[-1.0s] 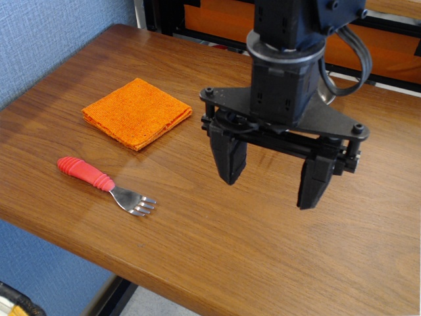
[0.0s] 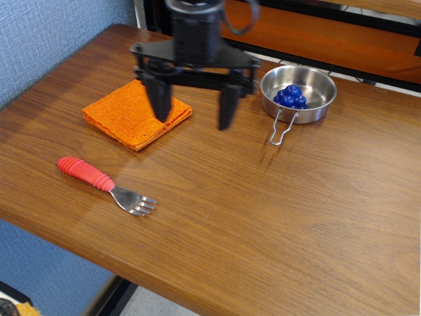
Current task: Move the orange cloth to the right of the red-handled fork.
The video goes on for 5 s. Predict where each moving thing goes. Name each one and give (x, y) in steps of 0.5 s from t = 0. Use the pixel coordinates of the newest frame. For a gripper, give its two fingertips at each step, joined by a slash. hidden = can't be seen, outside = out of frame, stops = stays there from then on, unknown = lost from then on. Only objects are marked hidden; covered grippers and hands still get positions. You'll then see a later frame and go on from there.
folded orange cloth: (137, 113) (137, 113) (136, 112) (131, 112) (130, 112) (165, 127) (201, 143) (225, 171) (246, 195) (246, 198) (245, 202)
black robot gripper: (162, 121)/(224, 129) (145, 111)/(193, 116) (132, 124)/(173, 128) (126, 127)/(166, 129) (126, 127)/(165, 130) (160, 143)/(202, 147) (194, 159)/(239, 165) (219, 190)/(267, 197) (240, 216)/(293, 224) (242, 187)/(298, 196) (244, 159)/(303, 168)

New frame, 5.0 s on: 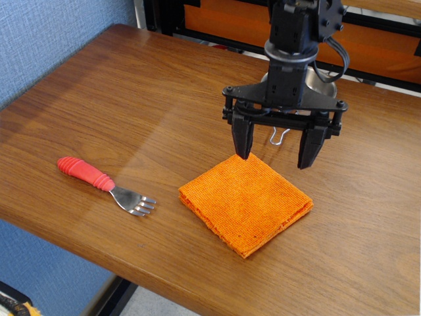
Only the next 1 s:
black robot gripper: (244, 159)/(303, 168) (189, 123)/(243, 132) (124, 71)/(168, 76)

